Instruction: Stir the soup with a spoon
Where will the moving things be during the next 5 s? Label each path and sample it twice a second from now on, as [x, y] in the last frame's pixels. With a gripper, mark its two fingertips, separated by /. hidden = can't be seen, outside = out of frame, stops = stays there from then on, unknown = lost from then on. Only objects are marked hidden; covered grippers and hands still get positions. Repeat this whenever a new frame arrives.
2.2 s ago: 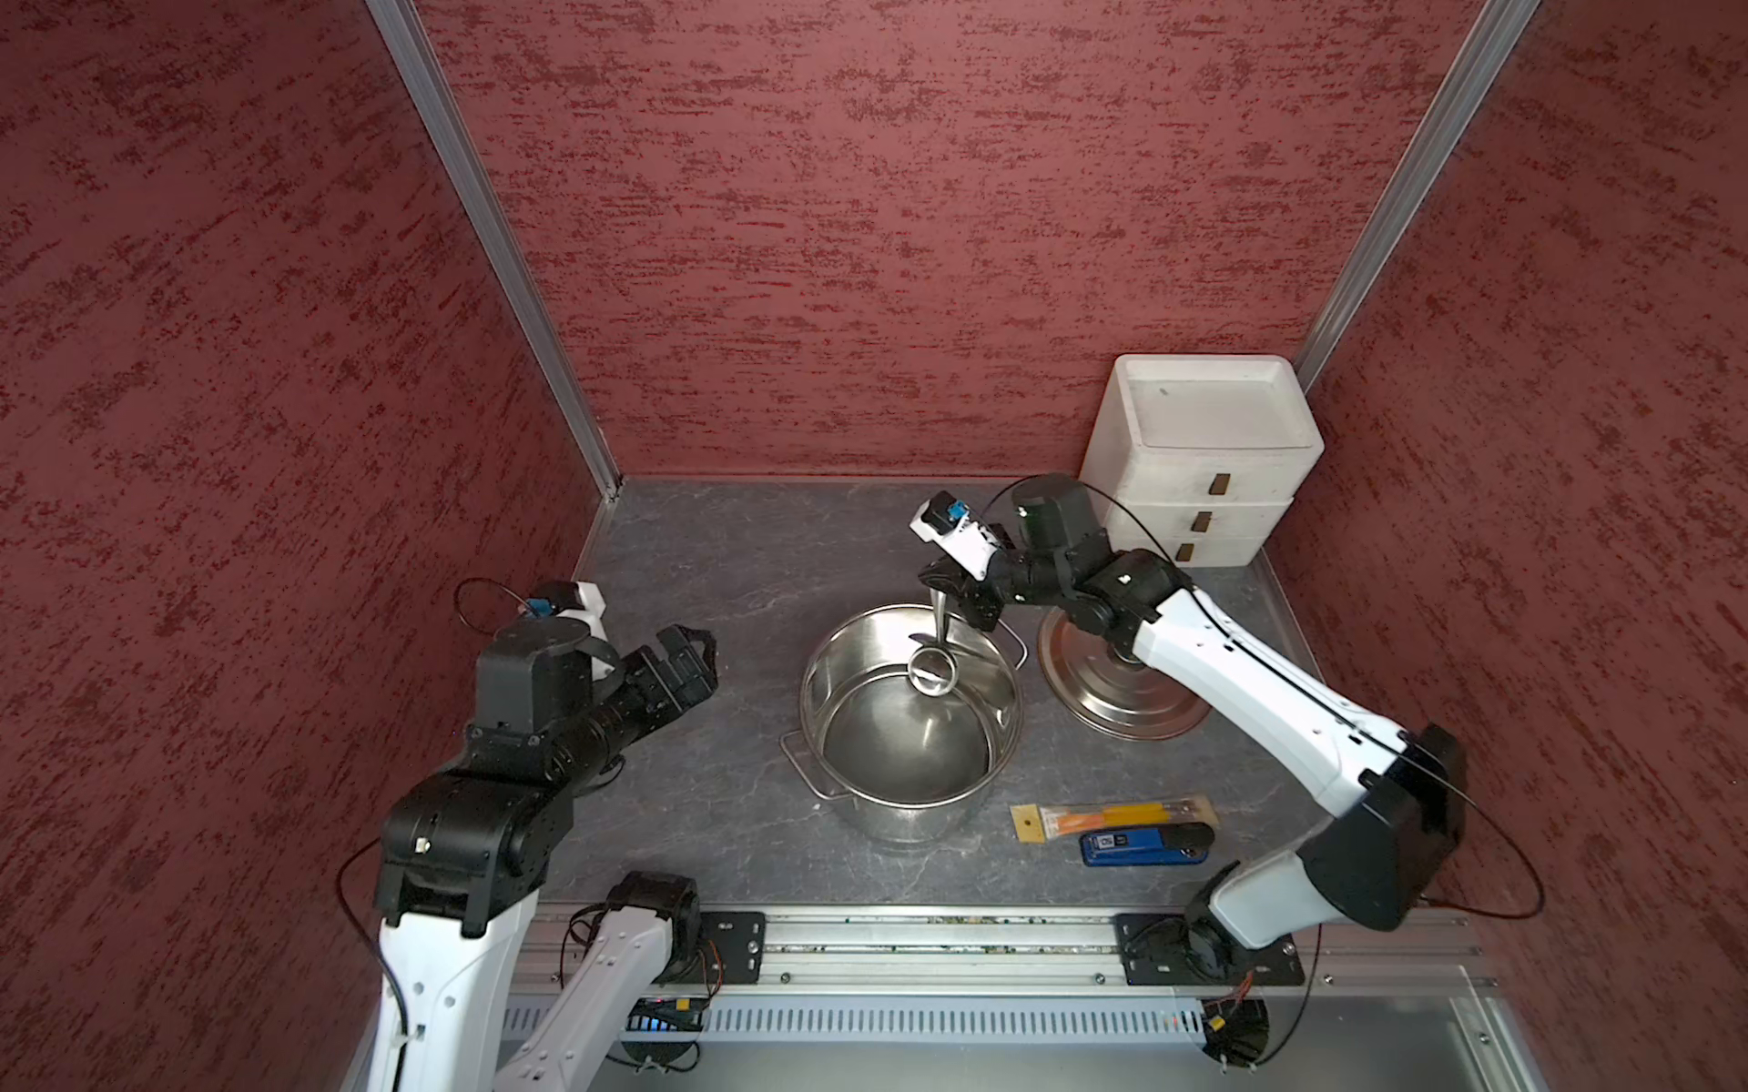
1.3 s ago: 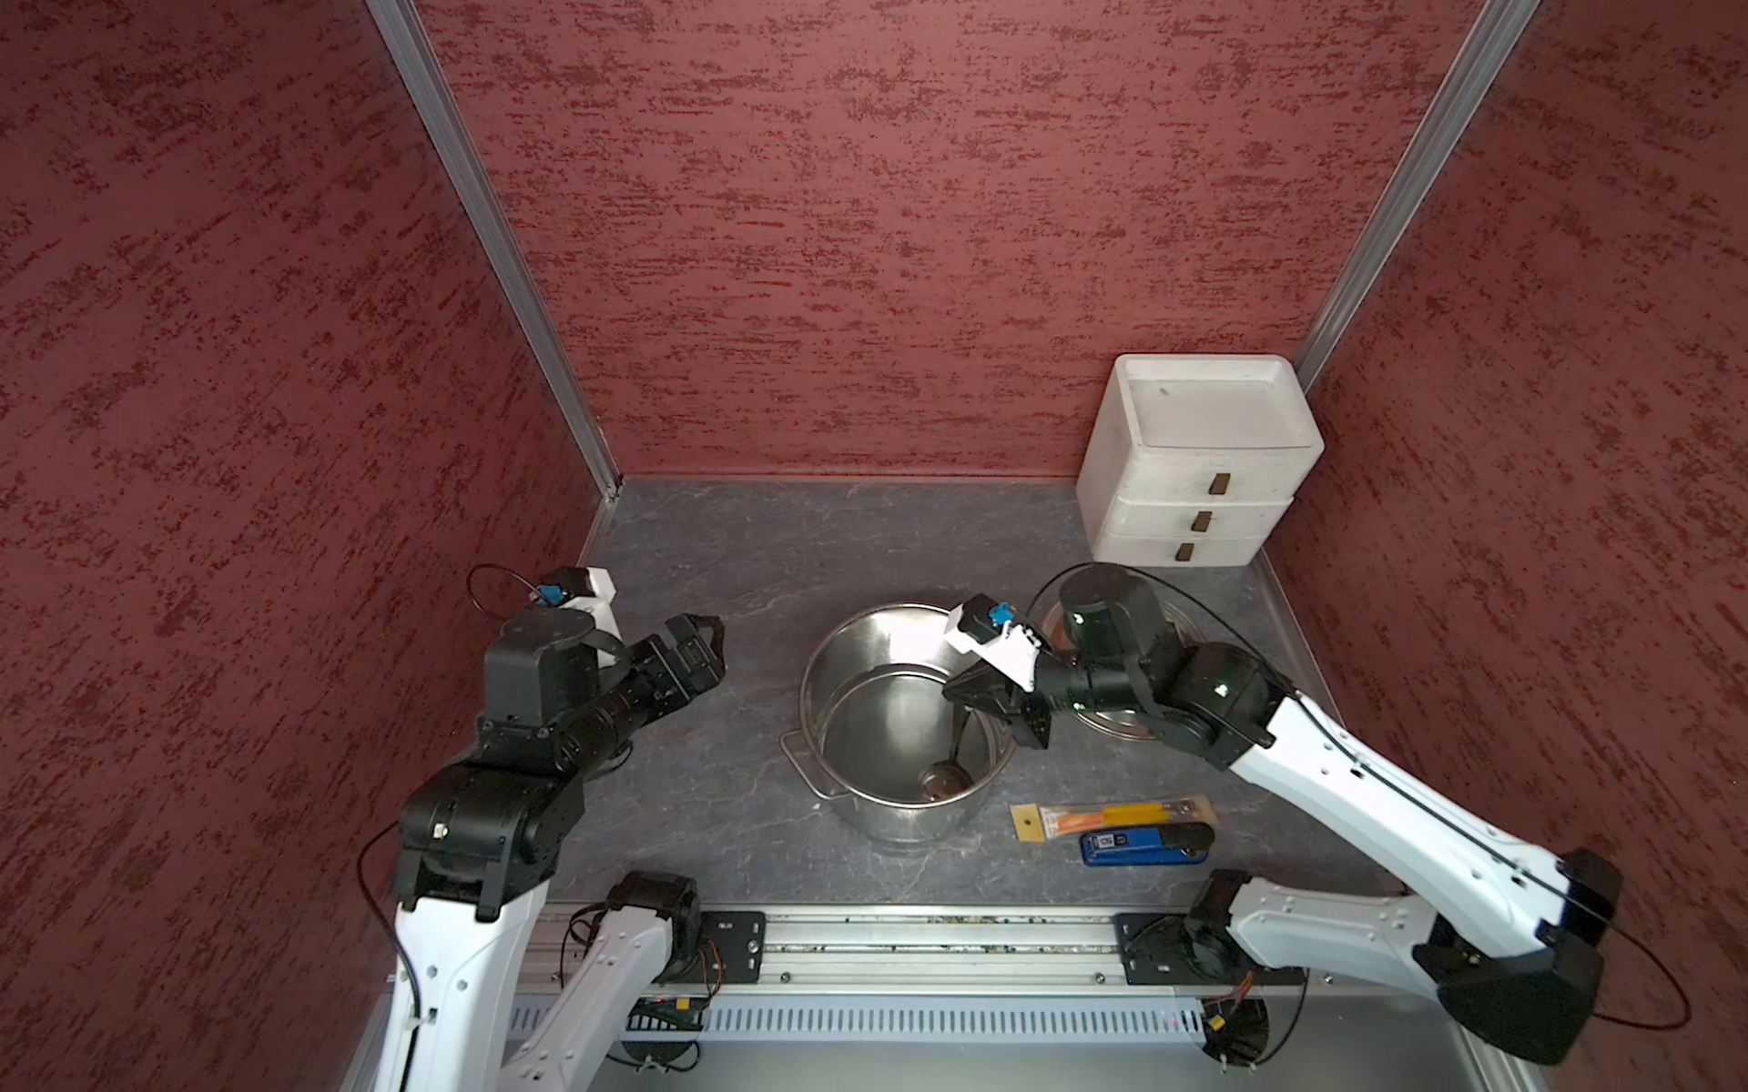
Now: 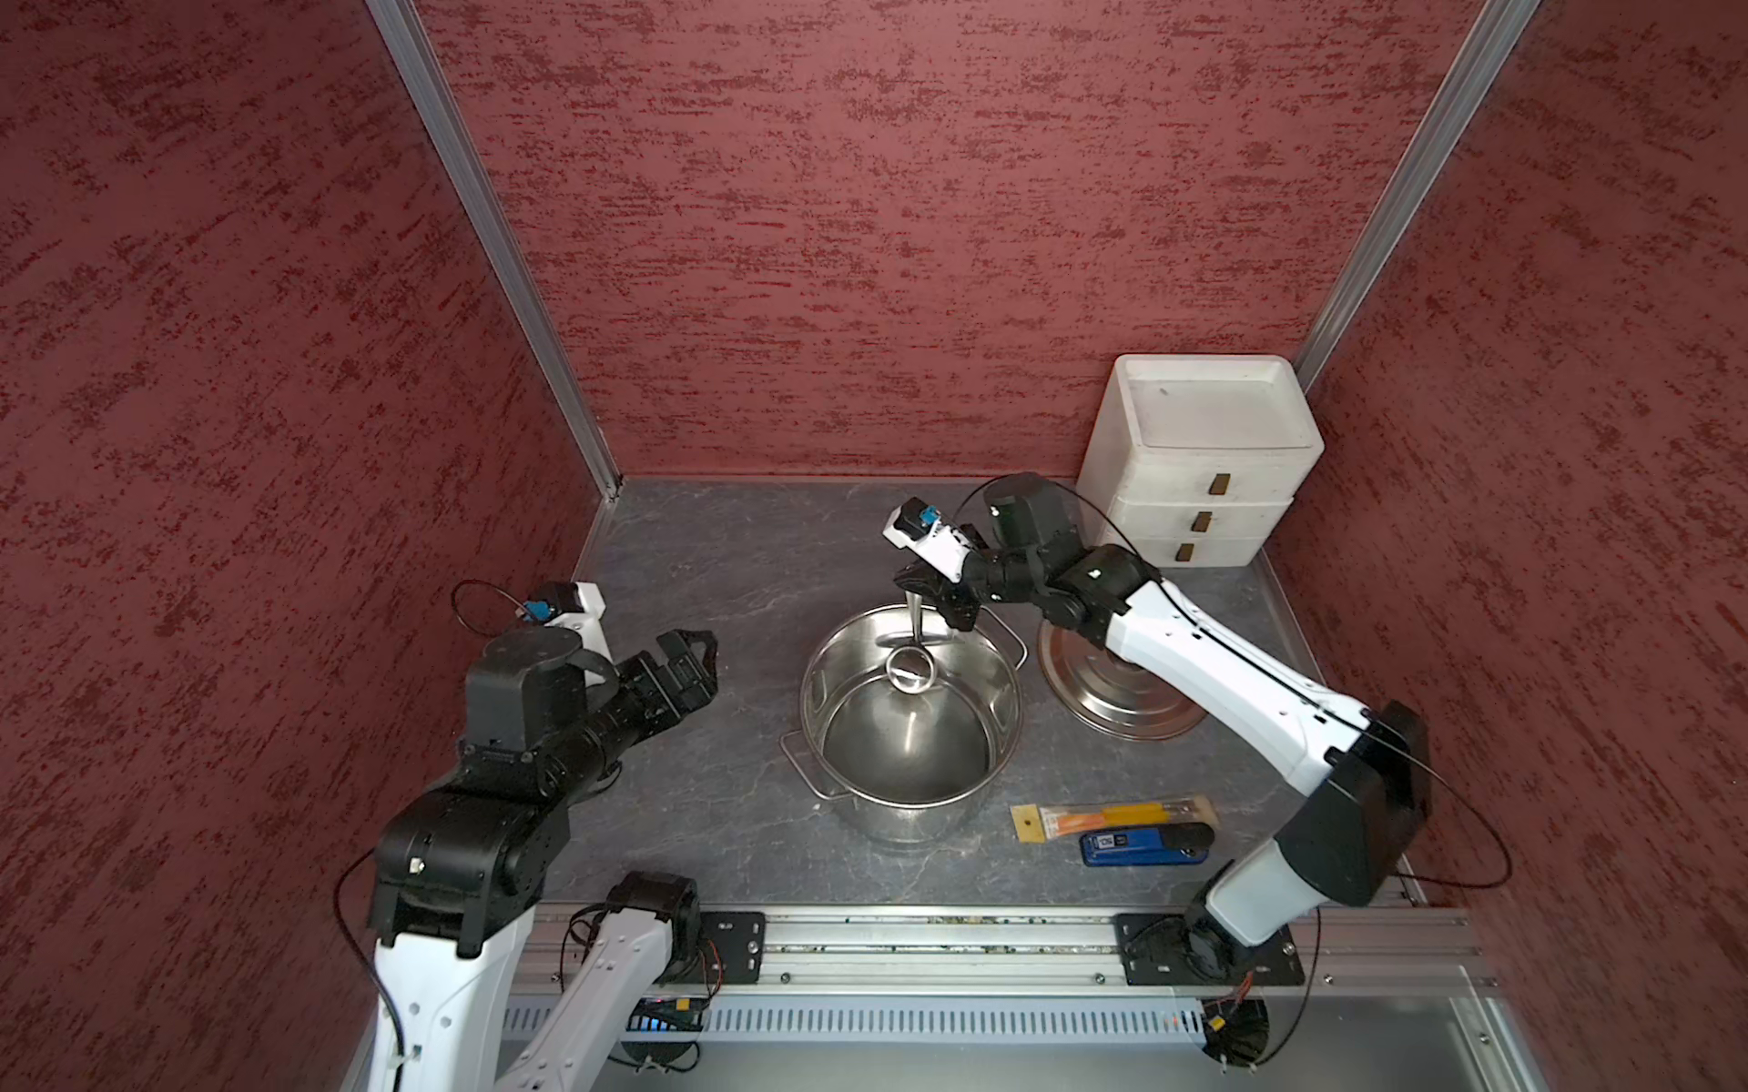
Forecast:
steel ladle: [912, 647] [965, 696] [950, 743] [876, 750] [860, 701] [931, 663] [904, 699] [877, 736] [888, 749] [925, 746] [962, 743]
robot's right gripper: [898, 579]/[899, 578] [988, 633]/[989, 632] [964, 695]/[964, 693] [844, 701]/[845, 700] [819, 634]/[819, 632] [929, 607]/[929, 605] [961, 690]/[962, 688] [871, 726]/[871, 725] [834, 644]/[834, 642] [931, 605]/[931, 604] [979, 666]/[979, 665]

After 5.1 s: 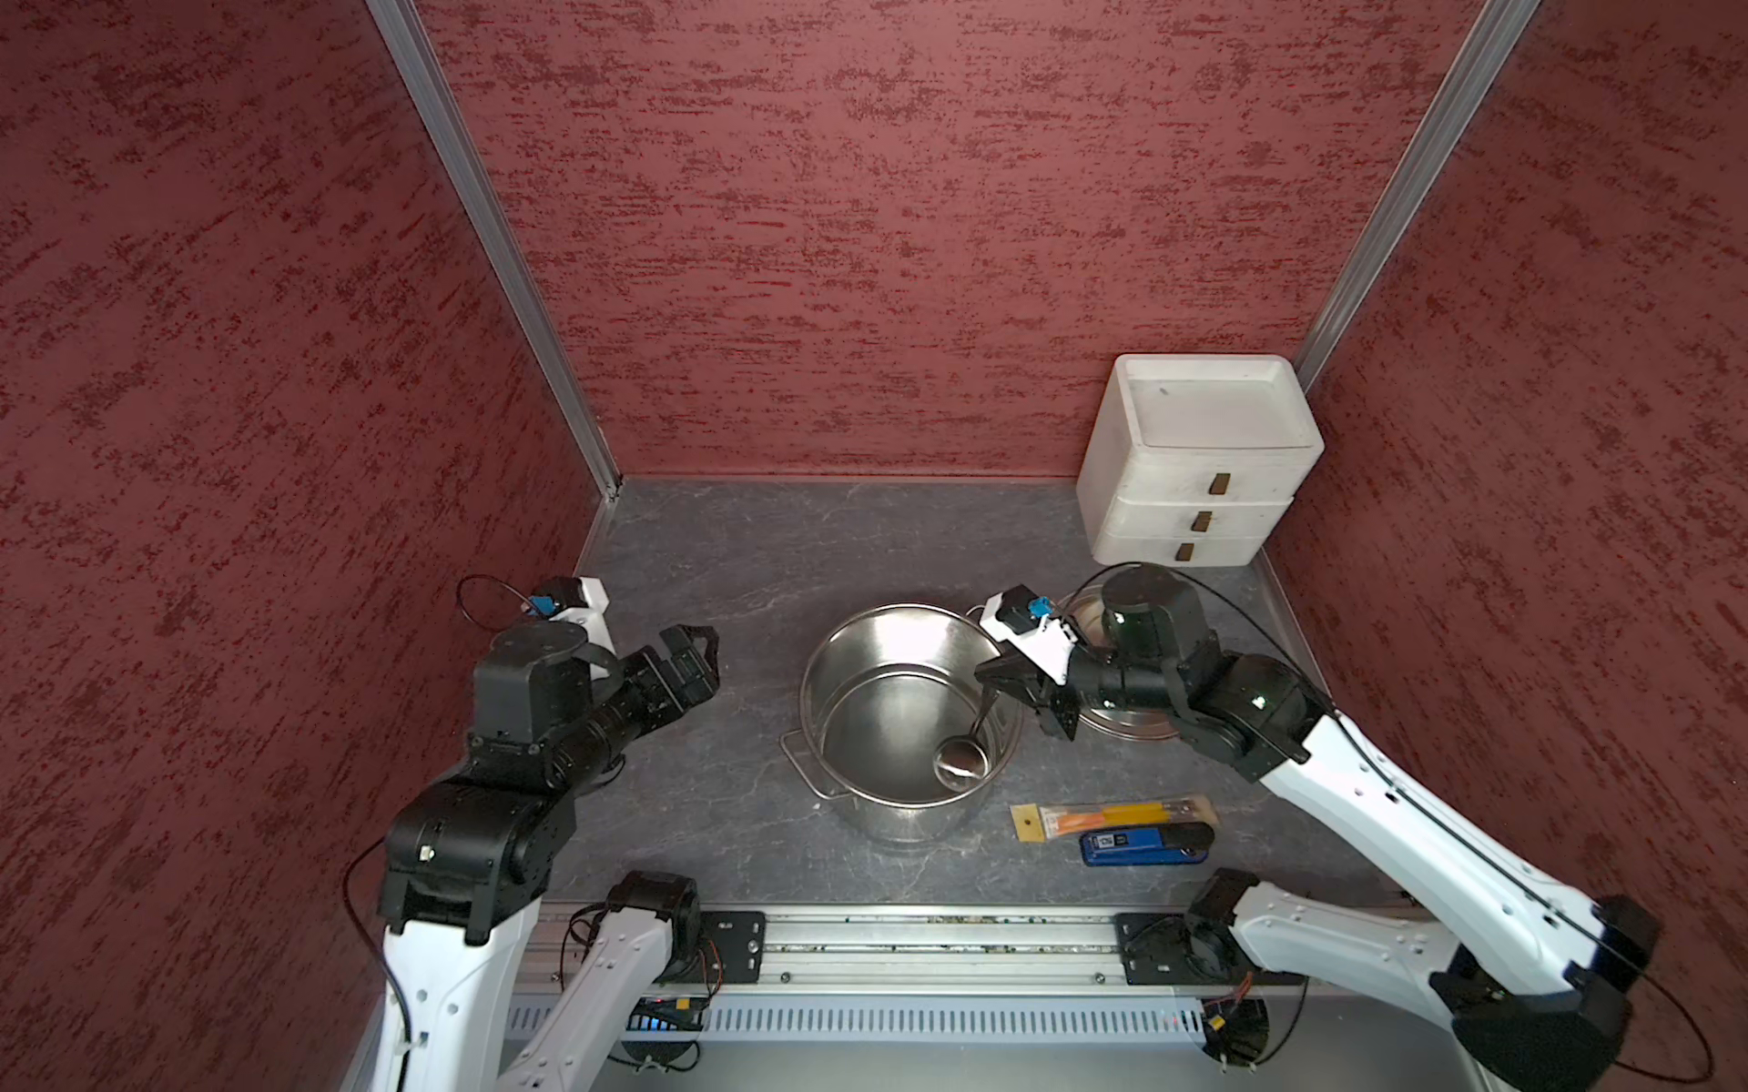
steel ladle: [970, 743] [900, 751] [877, 701] [926, 672] [924, 699] [871, 740] [858, 700] [891, 711] [933, 739] [948, 741] [922, 704]
robot's right gripper: [974, 679]/[975, 678] [889, 709]/[889, 707] [838, 637]/[839, 636] [926, 593]/[926, 592] [966, 669]/[967, 667] [861, 714]/[861, 712] [815, 649]/[816, 647] [918, 599]/[918, 598] [977, 666]/[978, 664] [911, 734]/[911, 732] [801, 683]/[801, 682]

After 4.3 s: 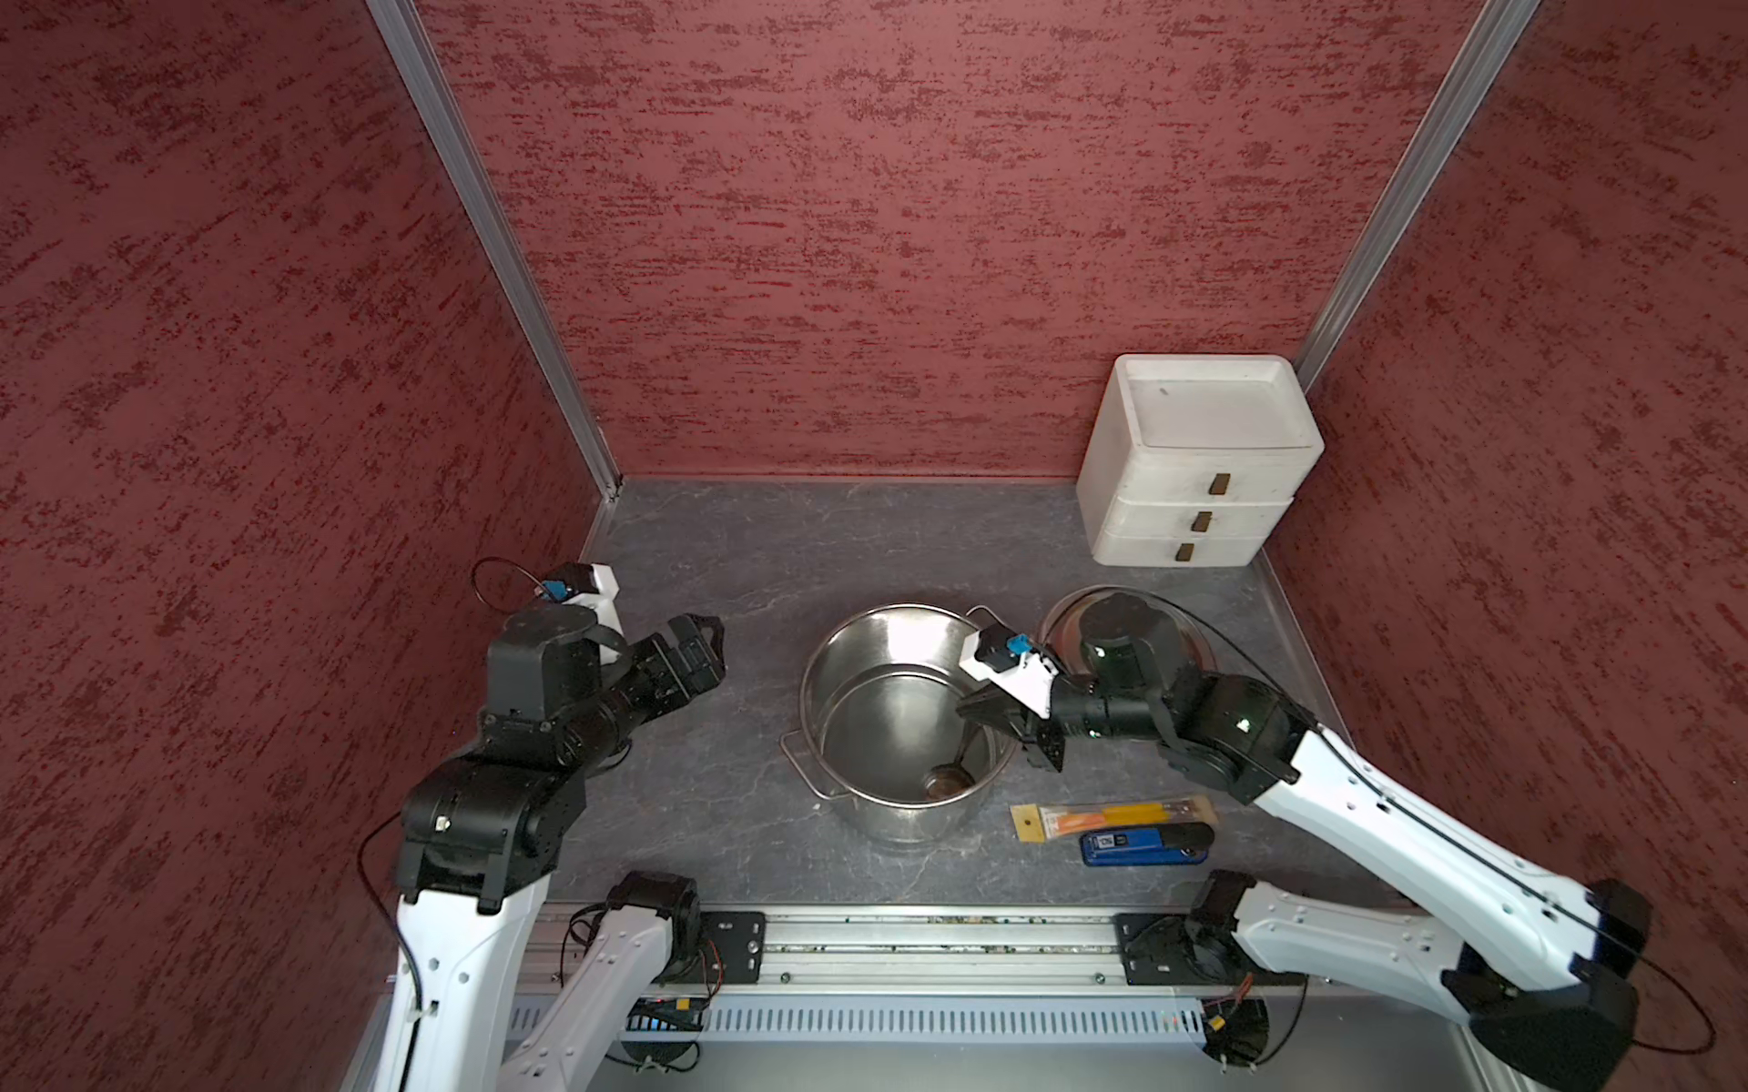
steel ladle: [959, 756] [932, 719] [906, 681] [945, 694] [948, 749] [884, 752] [866, 711] [916, 700] [938, 749] [894, 725] [874, 687]
robot's left gripper: [645, 657]/[719, 623] [634, 666]/[710, 632] [622, 677]/[700, 642] [622, 677]/[700, 642] [642, 656]/[717, 622] [638, 663]/[713, 631] [652, 664]/[726, 640] [684, 640]/[756, 634] [691, 623]/[762, 619] [680, 636]/[753, 636] [673, 650]/[749, 653]
robot's right gripper: [956, 715]/[956, 713] [834, 717]/[834, 715] [828, 624]/[828, 622] [948, 615]/[948, 614] [962, 715]/[963, 713] [844, 719]/[844, 717] [832, 633]/[832, 631] [934, 636]/[934, 635] [955, 700]/[955, 698] [841, 678]/[841, 677] [875, 605]/[875, 603]

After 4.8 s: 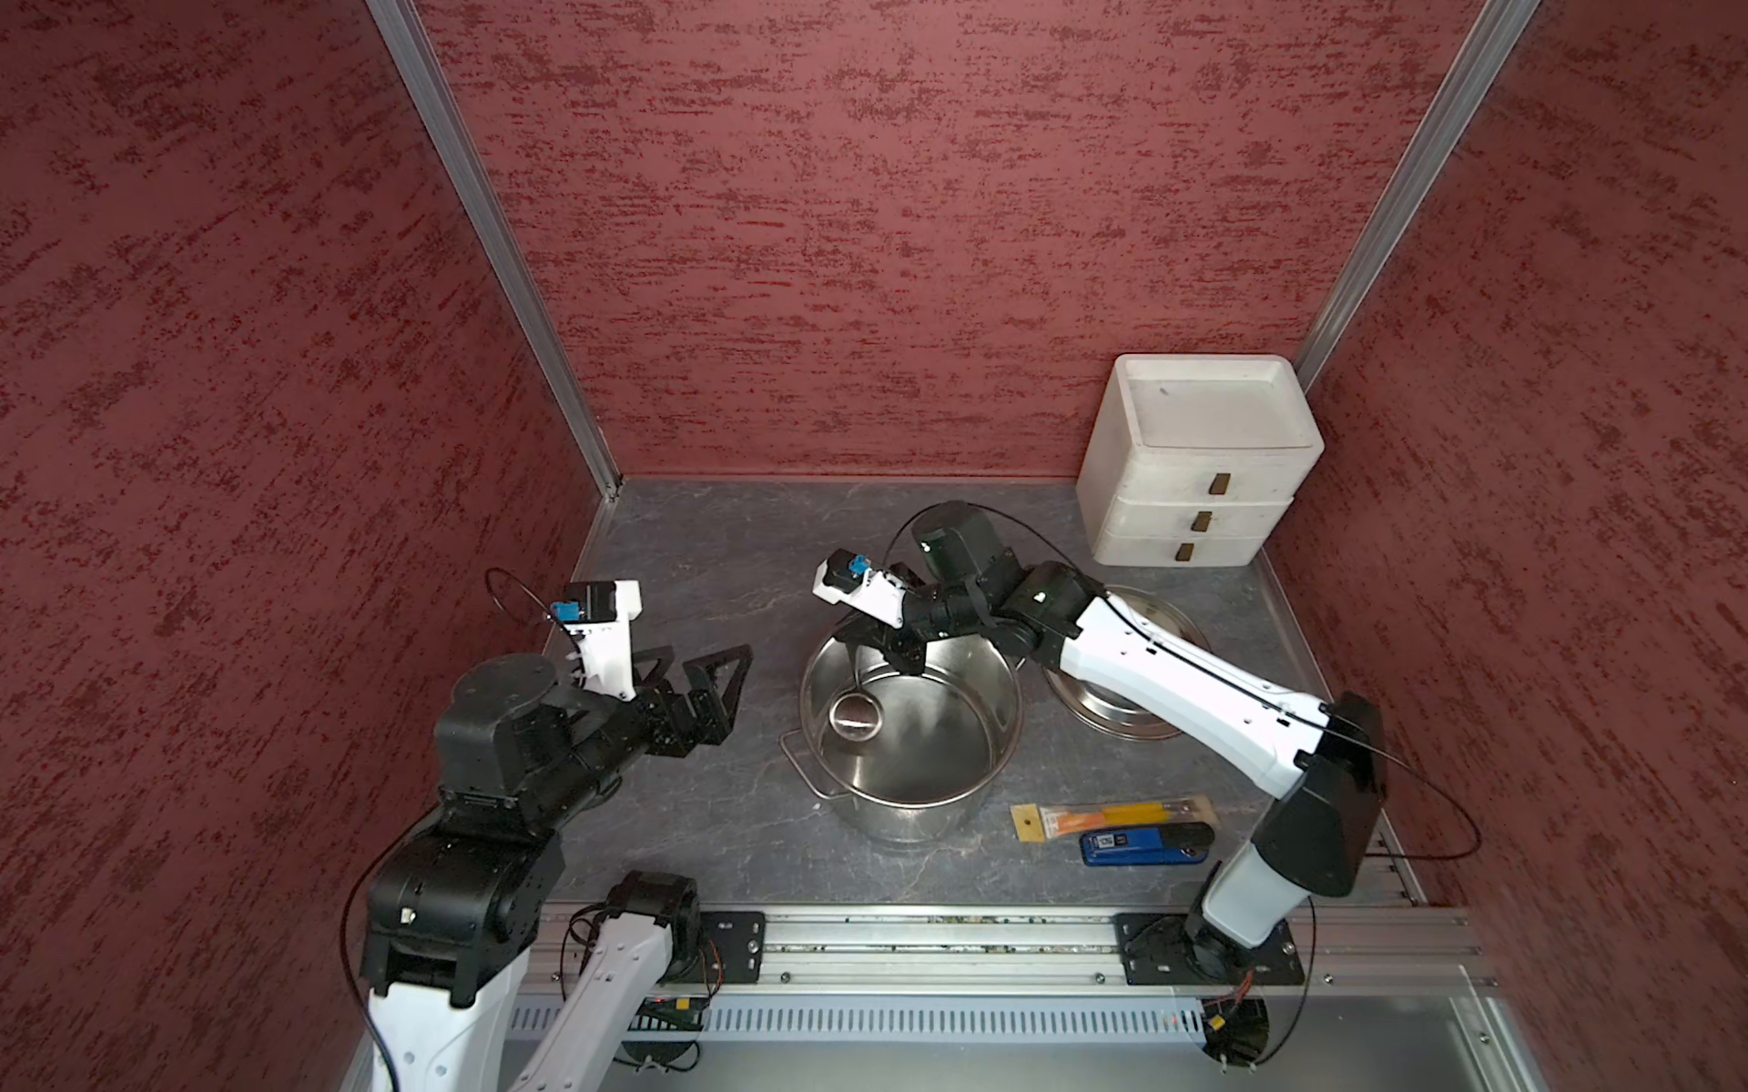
steel ladle: [858, 699] [899, 670] [940, 640] [972, 616] [968, 611] [954, 606] [886, 603] [850, 608] [914, 588] [1018, 550] [1095, 529]
robot's left gripper: [674, 649]/[749, 650] [698, 639]/[769, 653] [819, 634]/[856, 686] [924, 581]/[952, 644] [979, 596]/[990, 632] [972, 608]/[973, 612] [884, 560]/[884, 562] [862, 577]/[862, 579] [868, 578]/[867, 580] [837, 545]/[871, 609] [700, 509]/[796, 537]
robot's right gripper: [837, 632]/[837, 631] [933, 627]/[933, 625] [961, 626]/[961, 623] [989, 625]/[989, 622] [996, 634]/[995, 631] [1002, 658]/[1001, 609] [961, 573]/[958, 570] [883, 611]/[890, 632] [867, 642]/[869, 649] [911, 569]/[911, 570] [1090, 568]/[1090, 568]

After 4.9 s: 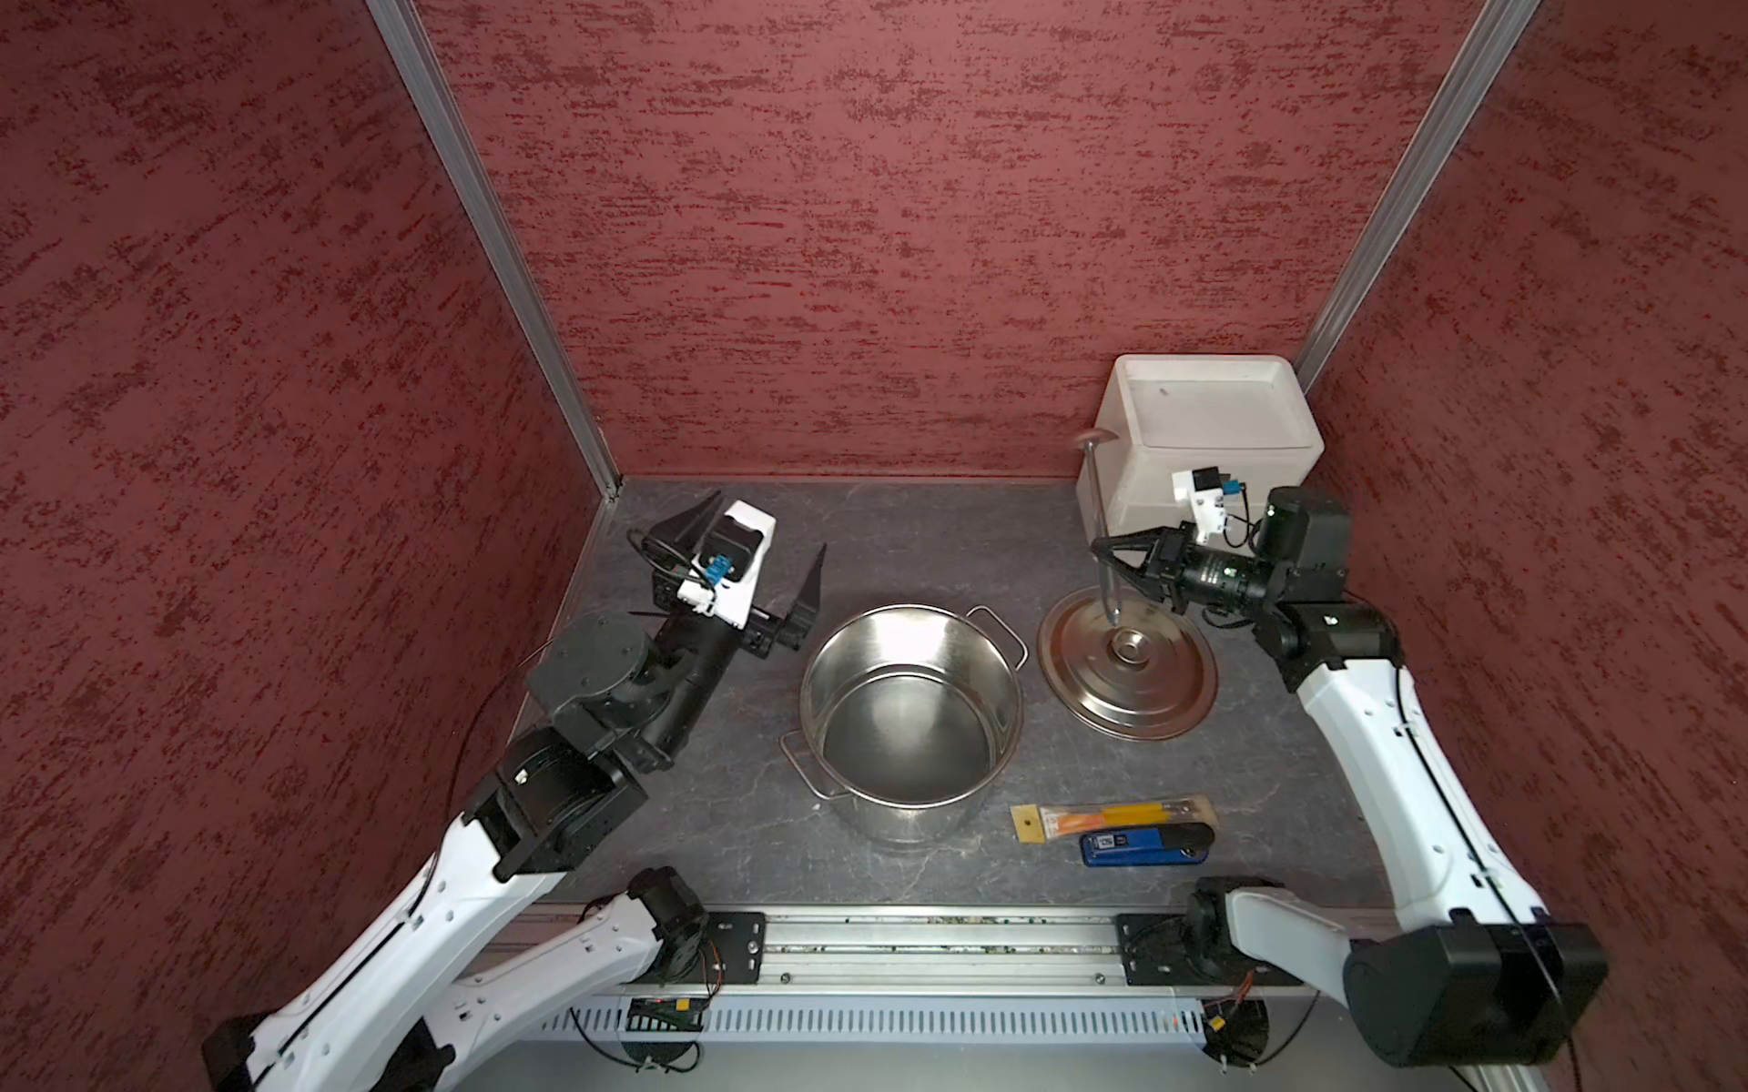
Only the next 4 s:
steel ladle: [1101, 519] [1073, 569] [1046, 619] [1019, 669] stops
robot's left gripper: [727, 496]/[824, 546] [672, 588]/[749, 565] [663, 589]/[740, 563] [662, 609]/[740, 590] [649, 653]/[724, 642] [658, 639]/[723, 626] [679, 613]/[742, 607] stops
robot's right gripper: [1091, 546]/[1091, 547] [1052, 632]/[1053, 632] [1011, 680]/[1011, 680] [1017, 690]/[1022, 693] [1049, 633]/[1079, 635] [1108, 628]/[1174, 619] [1100, 622]/[1163, 614] stops

